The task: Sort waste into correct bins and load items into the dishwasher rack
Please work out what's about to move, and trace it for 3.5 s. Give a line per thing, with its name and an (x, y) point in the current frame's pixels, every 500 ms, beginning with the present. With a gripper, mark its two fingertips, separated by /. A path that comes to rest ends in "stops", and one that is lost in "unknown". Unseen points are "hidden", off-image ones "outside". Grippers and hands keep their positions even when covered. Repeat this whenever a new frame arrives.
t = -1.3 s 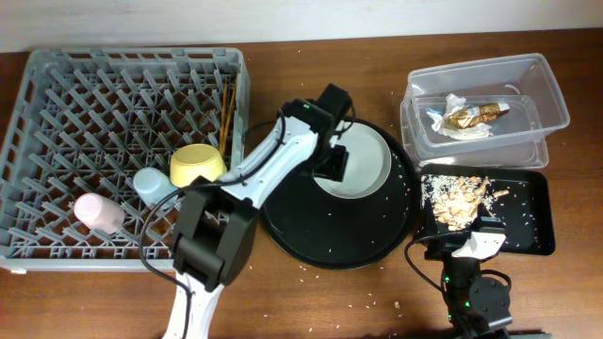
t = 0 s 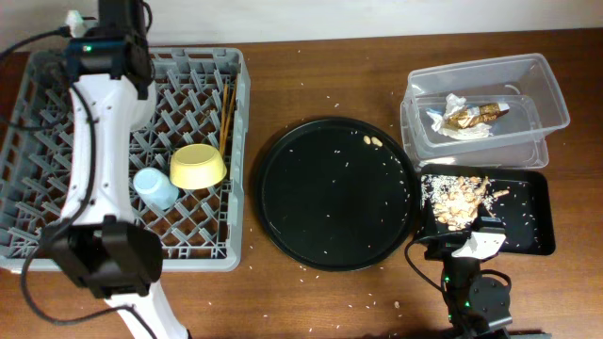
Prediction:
light gray plate: (133, 97) (157, 102) (166, 106) hidden (166, 106) stops
robot's left gripper: (81, 90)/(81, 90) (99, 100)/(127, 98) (167, 101)/(230, 101) (148, 72)/(219, 68) (104, 208)/(159, 188) (144, 221)/(192, 211) stops

